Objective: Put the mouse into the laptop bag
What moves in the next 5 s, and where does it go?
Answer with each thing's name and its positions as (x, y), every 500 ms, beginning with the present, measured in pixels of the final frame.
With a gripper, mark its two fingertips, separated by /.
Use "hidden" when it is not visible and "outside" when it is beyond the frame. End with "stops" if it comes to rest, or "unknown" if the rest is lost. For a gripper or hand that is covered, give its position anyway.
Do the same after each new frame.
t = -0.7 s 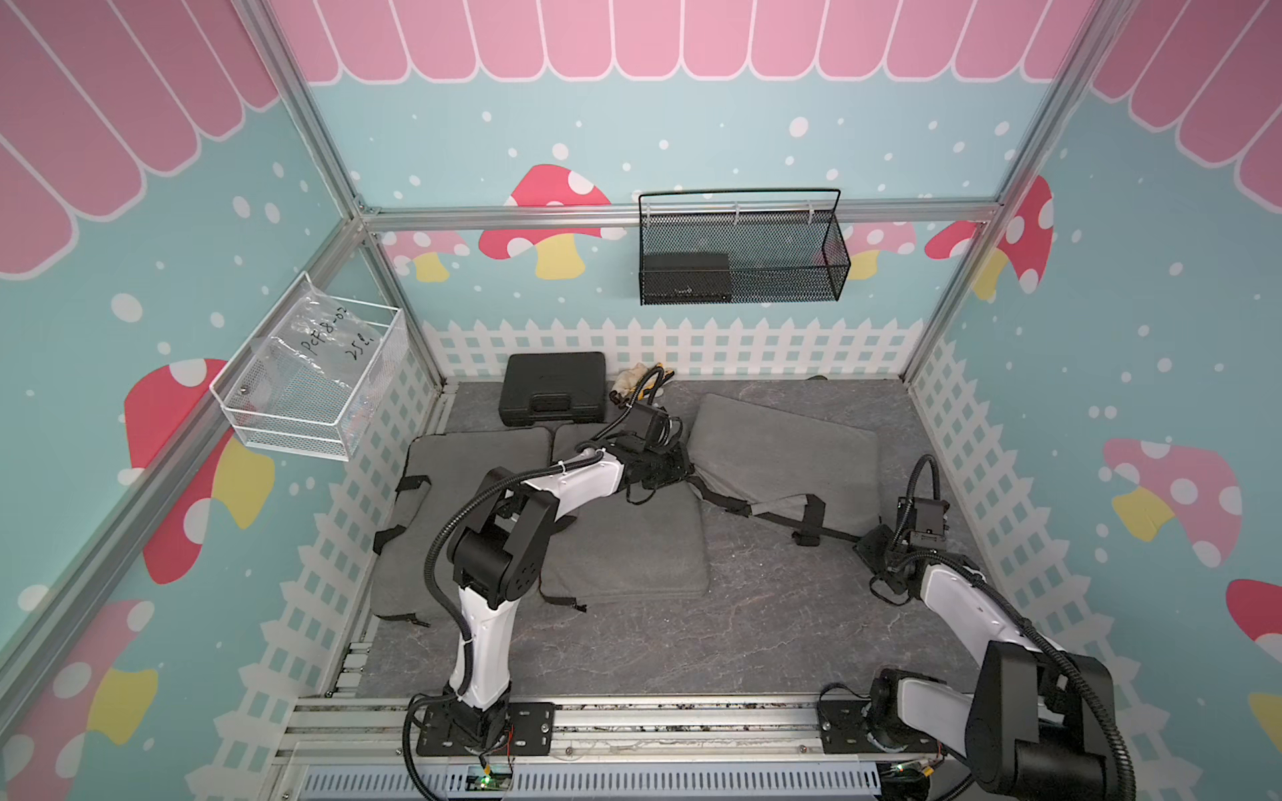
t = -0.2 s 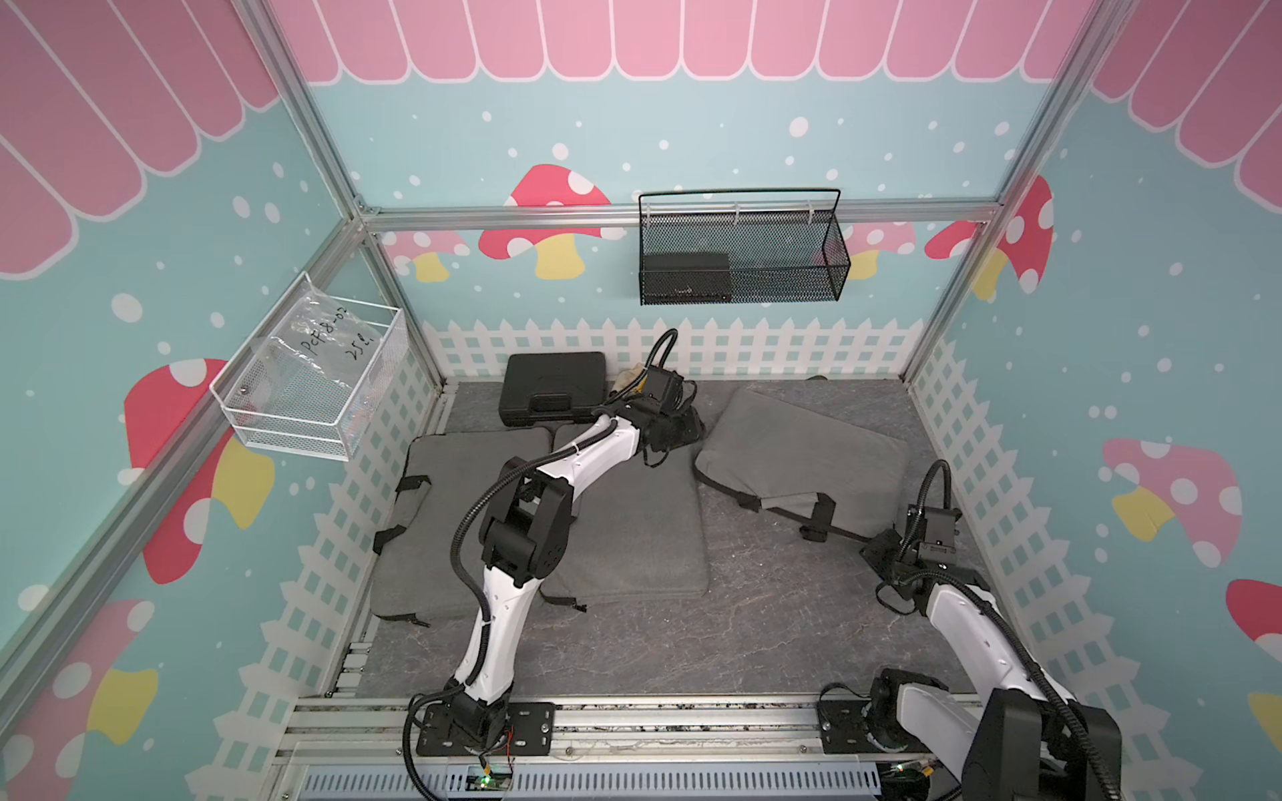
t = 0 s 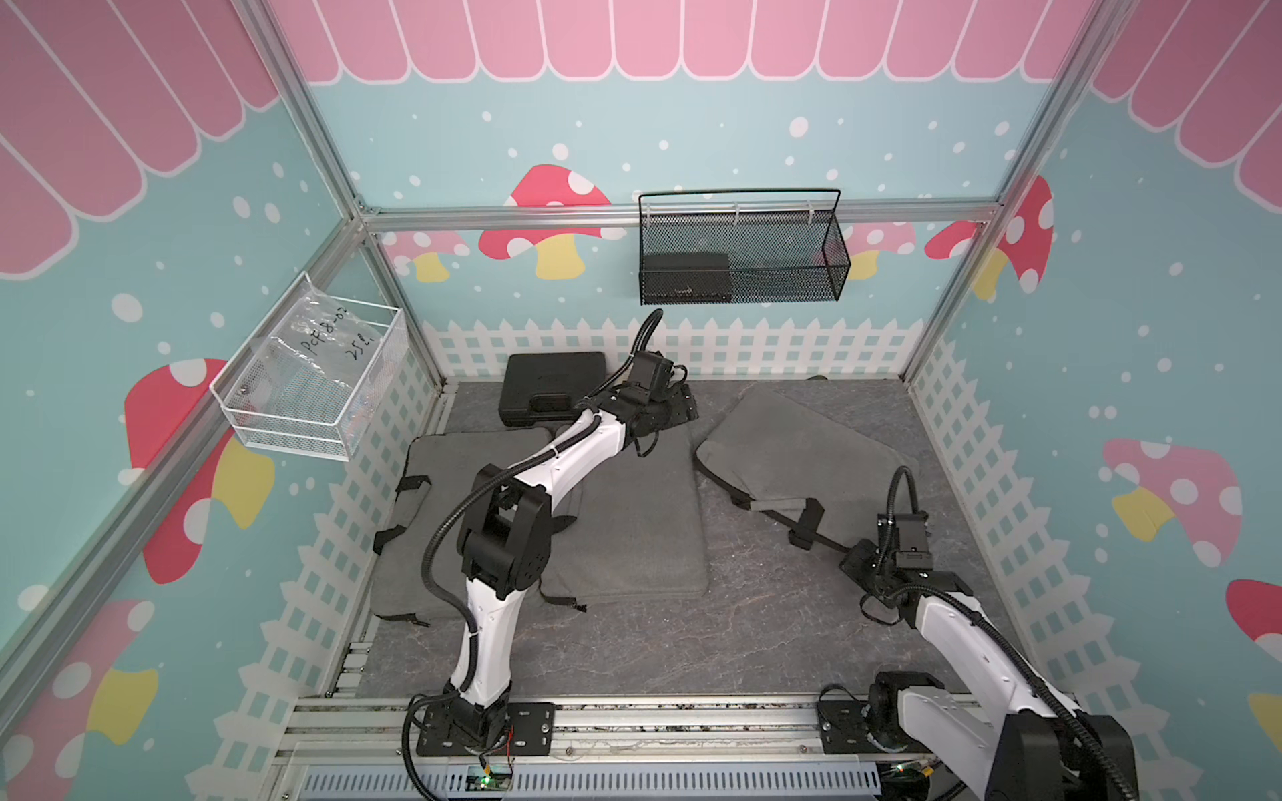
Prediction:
grey laptop bag: (801, 461) (794, 464) (789, 468) (788, 472) (787, 475) (787, 477) stops
robot's left gripper: (662, 415)/(696, 404) (686, 519)/(724, 514) (715, 552)/(751, 547) (733, 547)/(766, 541) (760, 533)/(763, 533) (760, 534)/(761, 534) (756, 535)/(758, 535) (738, 552)/(765, 547) (759, 557)/(762, 557) (735, 546)/(758, 541) (629, 463)/(667, 450)
robot's right gripper: (857, 564)/(857, 564) (789, 575)/(789, 575) (761, 577)/(761, 577) (757, 577)/(757, 577) (754, 584)/(754, 584) (771, 597)/(771, 597) (781, 596)/(781, 596) (771, 590)/(771, 590) (773, 587)/(773, 587) (772, 572)/(801, 585) (782, 492)/(821, 504)

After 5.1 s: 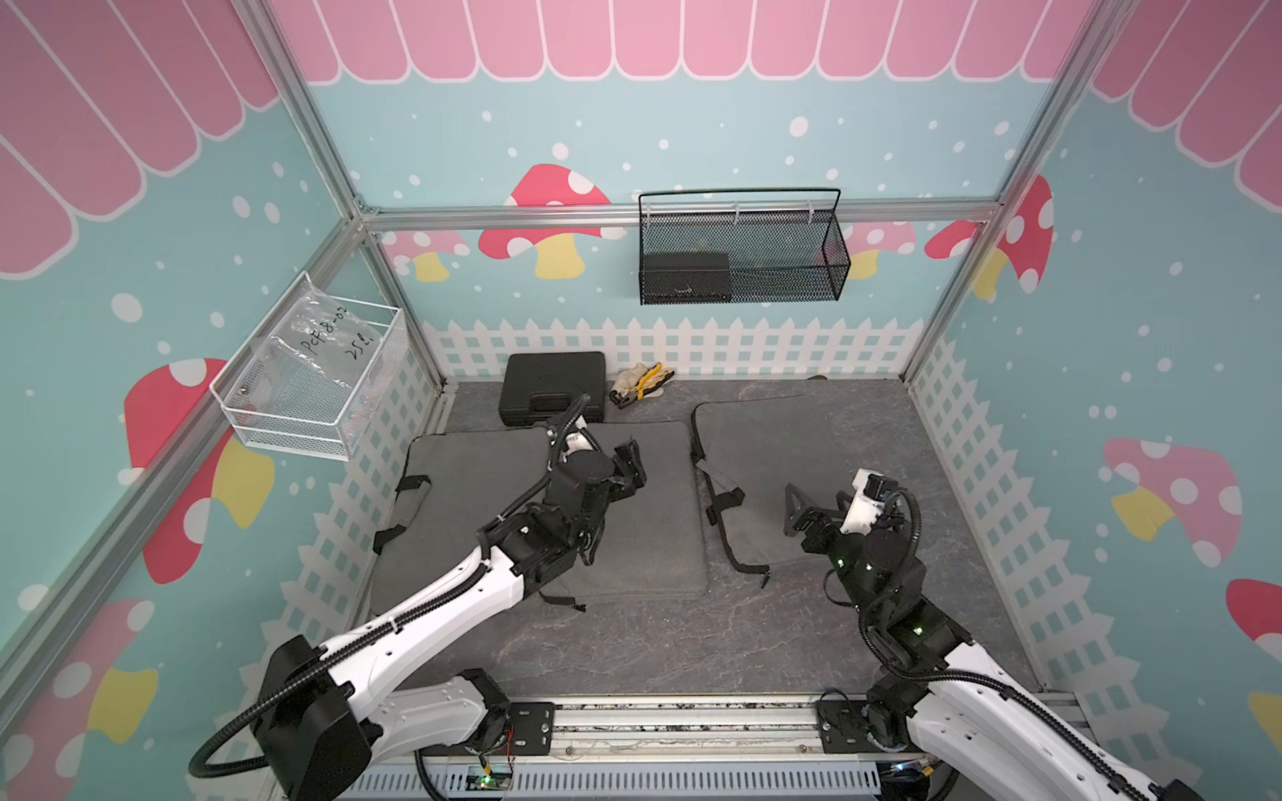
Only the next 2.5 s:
robot's left gripper: (600, 457)/(638, 444) (439, 527)/(489, 499) (451, 504)/(499, 482) (475, 480)/(523, 467) stops
robot's right gripper: (788, 487)/(832, 496) (829, 494)/(883, 500) (841, 492)/(895, 497) (840, 480)/(893, 485) (840, 480)/(893, 485) (843, 504)/(896, 509)

